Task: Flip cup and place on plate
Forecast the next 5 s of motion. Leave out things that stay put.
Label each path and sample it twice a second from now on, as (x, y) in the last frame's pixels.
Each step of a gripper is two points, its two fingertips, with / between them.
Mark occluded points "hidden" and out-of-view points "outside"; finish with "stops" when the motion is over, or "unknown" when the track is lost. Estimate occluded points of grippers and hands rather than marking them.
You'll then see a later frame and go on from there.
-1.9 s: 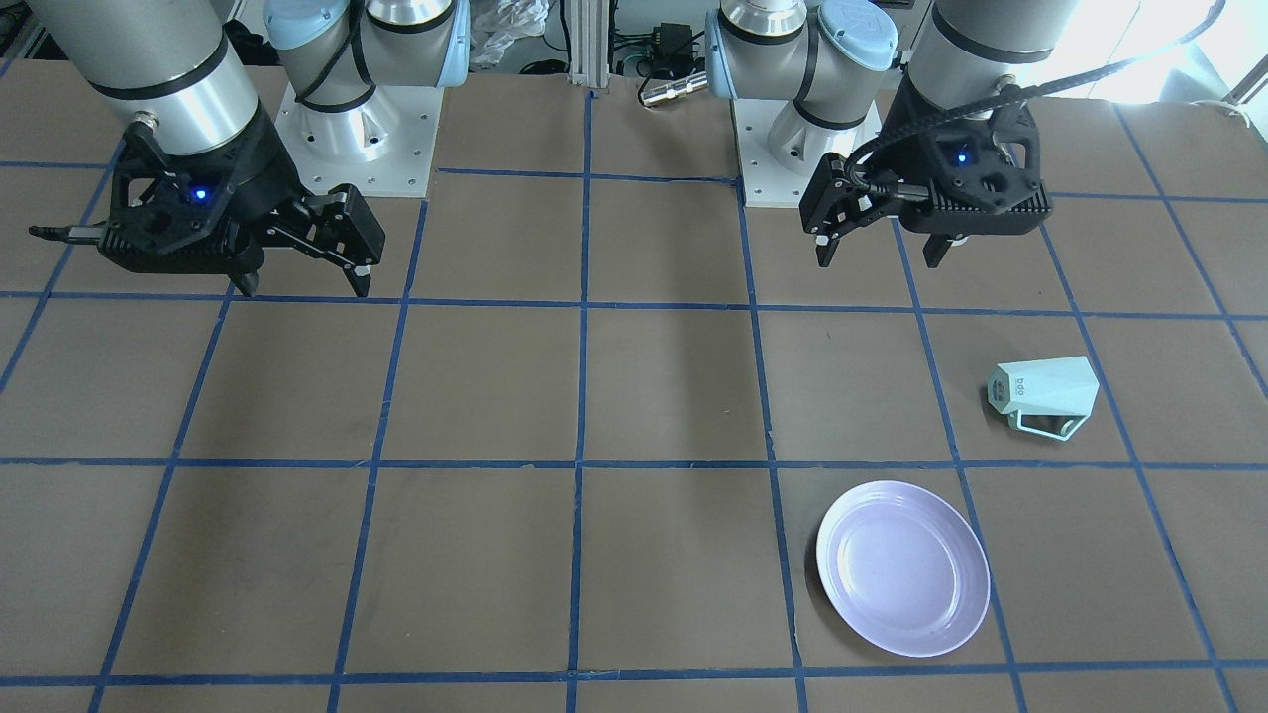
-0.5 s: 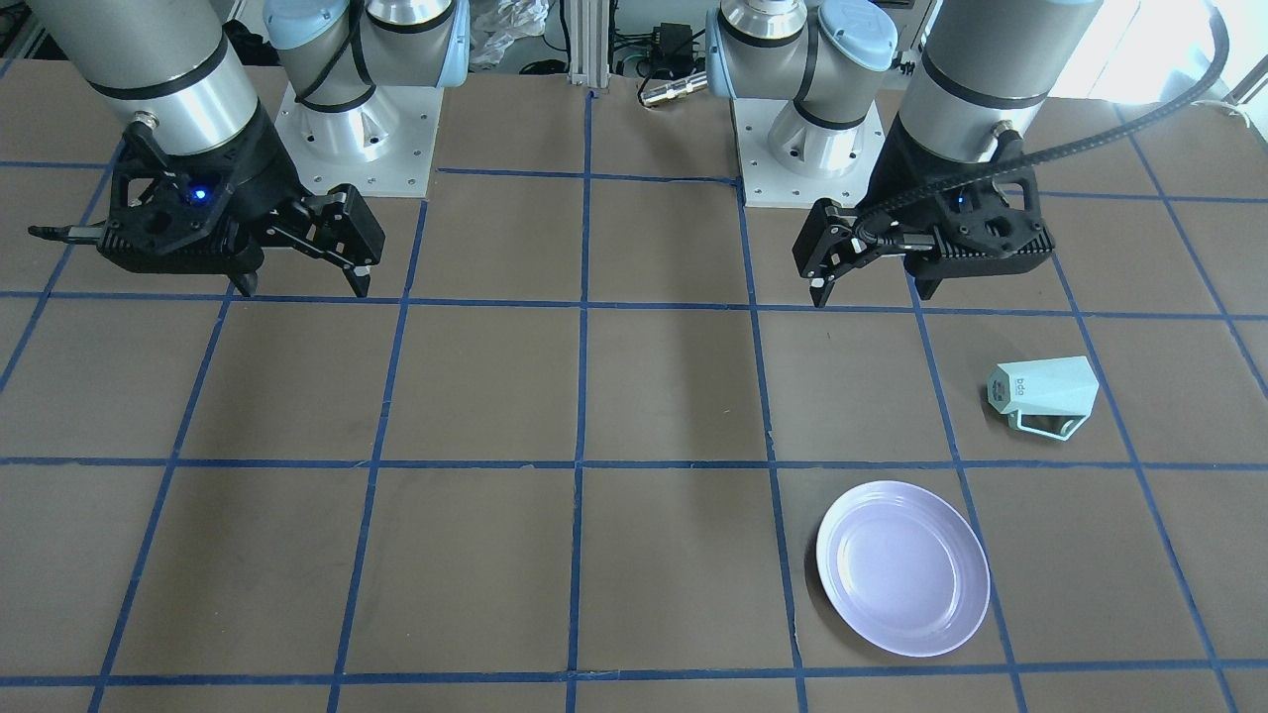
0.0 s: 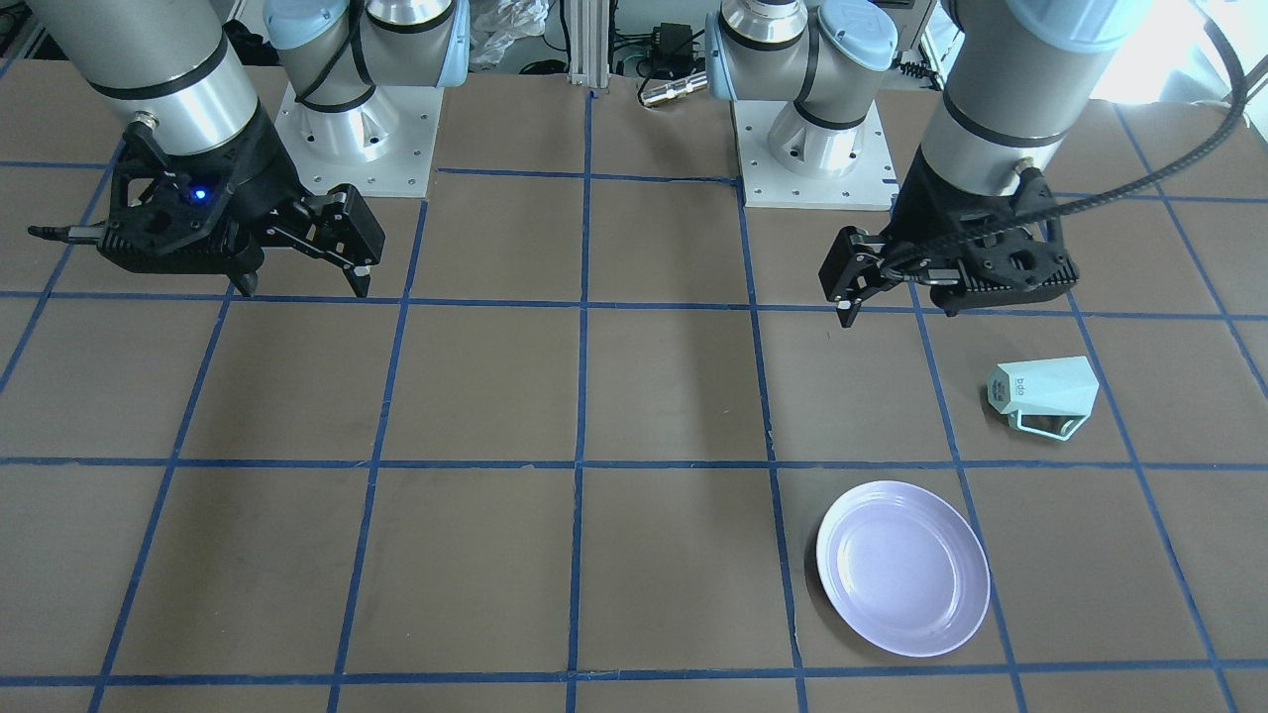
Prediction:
robot's left gripper: (940, 310)/(845, 320) (1059, 319)/(966, 328) (1132, 322)/(1050, 326) (1152, 326)/(1089, 322) (1161, 345)/(1112, 332) (1145, 374)/(1108, 358) (1118, 389)/(1087, 368) (1080, 386)/(1061, 365) (1059, 382)/(1052, 371) (1069, 369)/(1069, 368) (1070, 368)/(1068, 367)

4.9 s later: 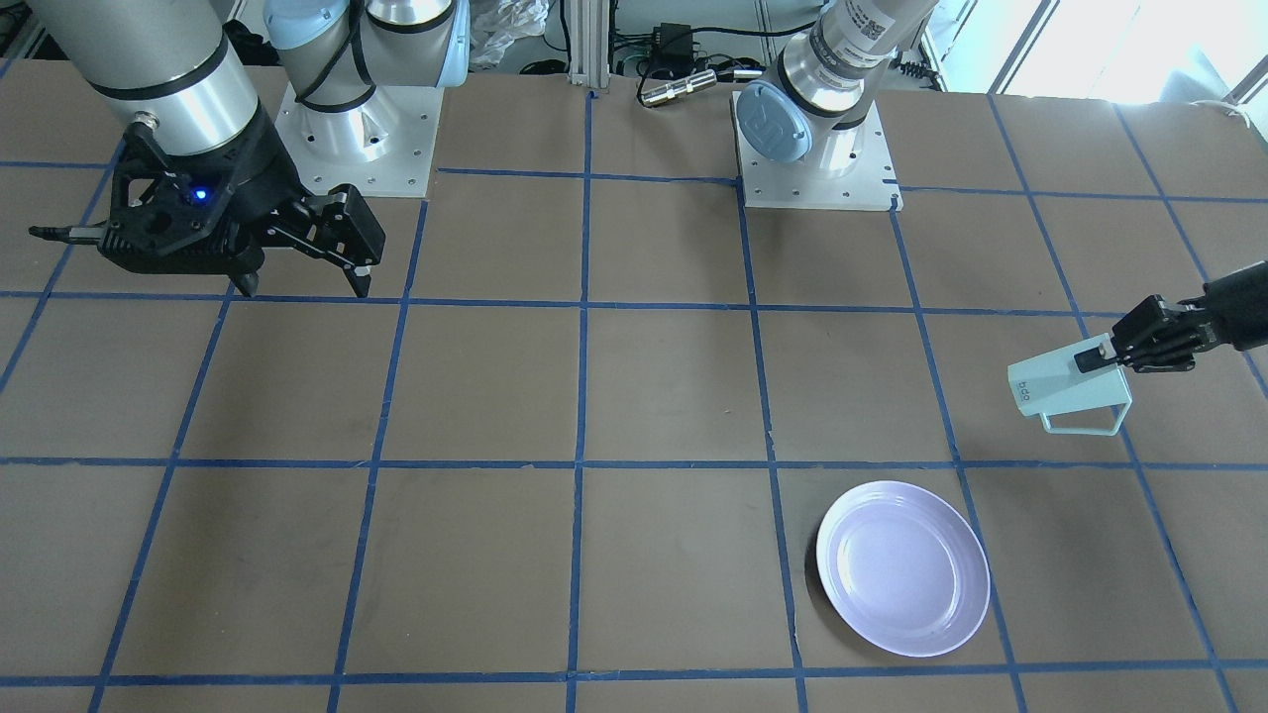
mint green faceted cup: (1070, 384) (1032, 431) (988, 483) (943, 534) (928, 548) stops
robot's left gripper: (1076, 367)/(1075, 366) (1023, 406)/(1021, 405) (946, 476)/(943, 474) (903, 516)/(900, 514) (904, 520)/(901, 518) (902, 523)/(899, 521) (894, 524)/(891, 522) (896, 531)/(883, 524) (940, 526)/(870, 492) (926, 437)/(835, 412) (907, 316)/(812, 310)

